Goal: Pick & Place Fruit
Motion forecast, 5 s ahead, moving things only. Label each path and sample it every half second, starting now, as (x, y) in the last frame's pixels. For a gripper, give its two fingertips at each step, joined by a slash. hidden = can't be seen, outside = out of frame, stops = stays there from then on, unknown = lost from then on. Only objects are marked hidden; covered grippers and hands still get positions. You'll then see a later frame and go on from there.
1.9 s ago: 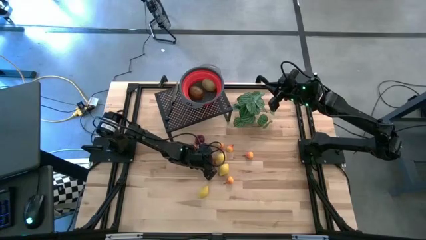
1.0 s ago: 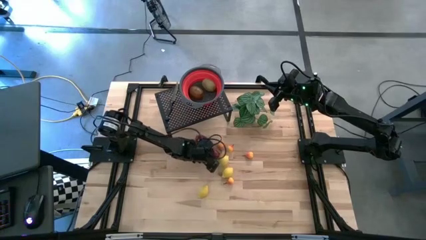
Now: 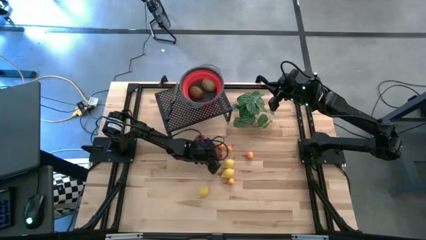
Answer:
yellow lemon: (228, 173) (227, 173) (226, 173) (226, 175) (227, 175) (227, 175) (229, 173) (230, 168) (230, 166) stops
robot's left gripper: (212, 154)/(219, 162) (213, 153)/(220, 161) (216, 156)/(222, 165) (218, 145)/(219, 157) (220, 144)/(220, 155) (220, 146)/(221, 157) (222, 150)/(221, 161) (221, 151)/(220, 163) (220, 152)/(220, 163) stops

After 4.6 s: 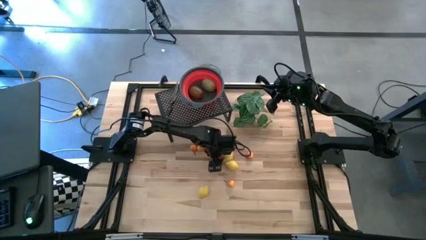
dark red plum: (219, 157) (219, 157) (220, 157) (220, 156) (219, 147) (220, 127) hidden hidden hidden hidden (202, 83)
robot's left gripper: (218, 153)/(218, 164) (218, 154)/(218, 164) (217, 154)/(218, 163) (218, 154)/(219, 162) (218, 147)/(219, 155) (220, 124)/(223, 132) (213, 93)/(217, 101) (199, 70)/(206, 75) (197, 75)/(205, 78) (197, 79)/(204, 83) (196, 78)/(206, 83)

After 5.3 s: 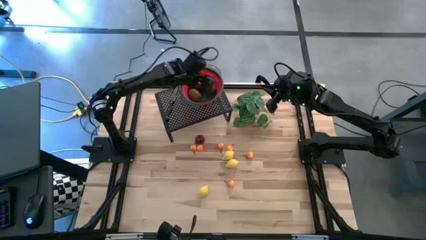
robot's left gripper: (197, 74)/(208, 79) (208, 60)/(217, 68) (210, 93)/(215, 100) (206, 121)/(210, 128) (204, 143)/(209, 149) (197, 168)/(202, 173) (197, 185)/(203, 192) (195, 187)/(202, 194) (198, 185)/(206, 196) stops
robot's right gripper: (264, 88)/(265, 87) (264, 88)/(265, 87) (264, 88)/(265, 87) (263, 89)/(264, 88) (260, 93)/(261, 92) (260, 94)/(261, 93) (259, 95)/(260, 93) (260, 97)/(261, 95) stops

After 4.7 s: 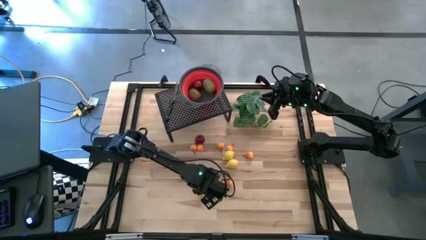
yellow lemon: (204, 192) (204, 192) (204, 192) (204, 192) (204, 192) (204, 192) (203, 192) (203, 191) hidden (202, 168) hidden
robot's left gripper: (198, 187)/(206, 198) (199, 187)/(207, 197) (199, 186)/(207, 197) (199, 188)/(207, 198) (200, 187)/(207, 197) (200, 187)/(208, 197) (202, 189)/(208, 196) (201, 189)/(207, 197) (202, 186)/(207, 194) (204, 167)/(209, 176) (207, 138)/(212, 146)

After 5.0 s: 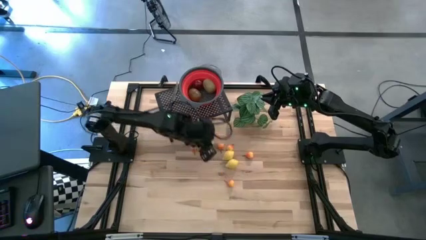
yellow lemon: hidden (208, 101) (206, 77) (205, 76) (203, 74) hidden hidden hidden hidden hidden hidden
robot's left gripper: (207, 138)/(212, 146) (206, 99)/(212, 106) (204, 76)/(211, 81) (201, 71)/(209, 76) (200, 73)/(208, 77) (204, 79)/(211, 83) (203, 85)/(210, 90) (200, 87)/(208, 91) (201, 91)/(209, 95) stops

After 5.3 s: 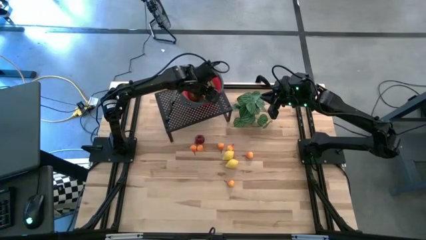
robot's left gripper: (204, 89)/(212, 93) (203, 88)/(213, 94) (200, 82)/(211, 87) (202, 68)/(213, 74) (214, 82)/(219, 87) (202, 97)/(207, 104) (202, 82)/(209, 87) (198, 78)/(199, 80) (204, 94)/(204, 94) (219, 113)/(219, 113) (207, 110)/(207, 110)
robot's right gripper: (260, 97)/(261, 96) (260, 97)/(261, 96) (260, 97)/(261, 96) (260, 97)/(261, 95) (260, 96)/(261, 94) (260, 96)/(261, 94) (259, 95)/(260, 93) (257, 94)/(258, 92) (259, 103)/(260, 101) (260, 118)/(260, 117) (254, 128)/(254, 128)

